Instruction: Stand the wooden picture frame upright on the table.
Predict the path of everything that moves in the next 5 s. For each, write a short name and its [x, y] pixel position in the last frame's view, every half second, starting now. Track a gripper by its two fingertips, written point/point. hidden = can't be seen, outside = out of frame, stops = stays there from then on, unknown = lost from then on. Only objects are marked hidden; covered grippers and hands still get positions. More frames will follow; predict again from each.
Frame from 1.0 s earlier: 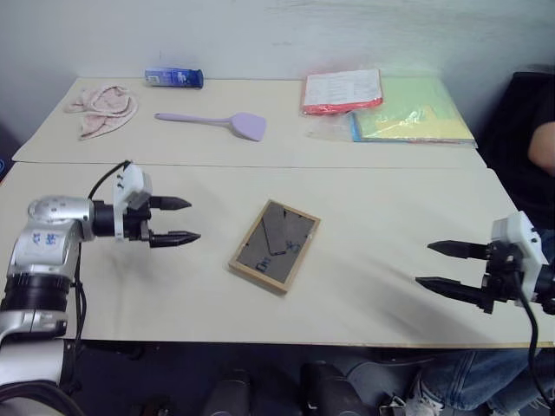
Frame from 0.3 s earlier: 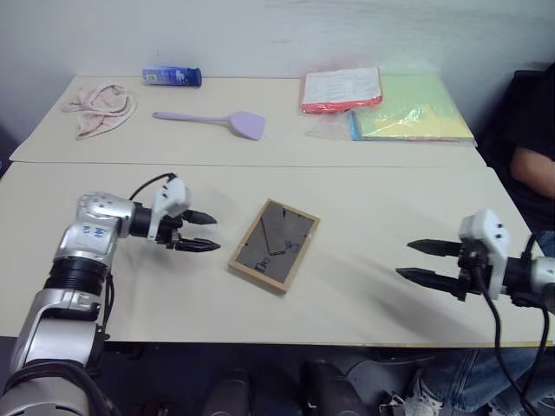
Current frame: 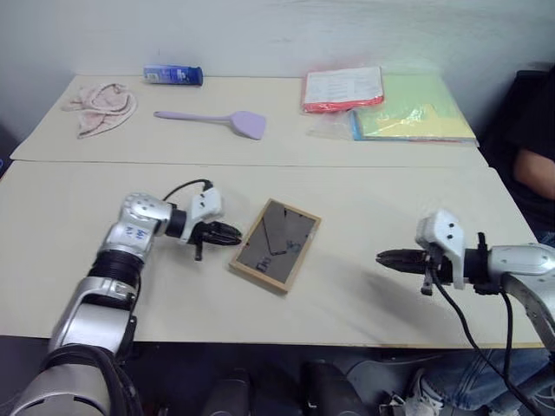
wooden picture frame: [275, 246] [299, 254] [299, 254] [304, 251] [299, 234] [305, 227] [302, 223] [300, 214] [301, 211] [297, 191] [295, 181]
left gripper: [242, 234]/[241, 241] [261, 256]/[262, 258] [271, 265]/[280, 265] [292, 266]/[299, 263] [288, 250]/[293, 248] [289, 245]/[294, 243] [286, 241]/[290, 239] [283, 233]/[287, 231] [274, 226]/[280, 223] [237, 217]/[246, 229] [216, 206]/[224, 244]
right gripper: [376, 255]/[376, 260] [356, 256]/[356, 257] [332, 255]/[332, 257] [334, 255]/[334, 257] [338, 249]/[338, 255] [317, 208]/[308, 235] [334, 207]/[319, 251] [352, 200]/[344, 237] [321, 193]/[318, 209] [315, 193]/[311, 202] [308, 200]/[301, 212]

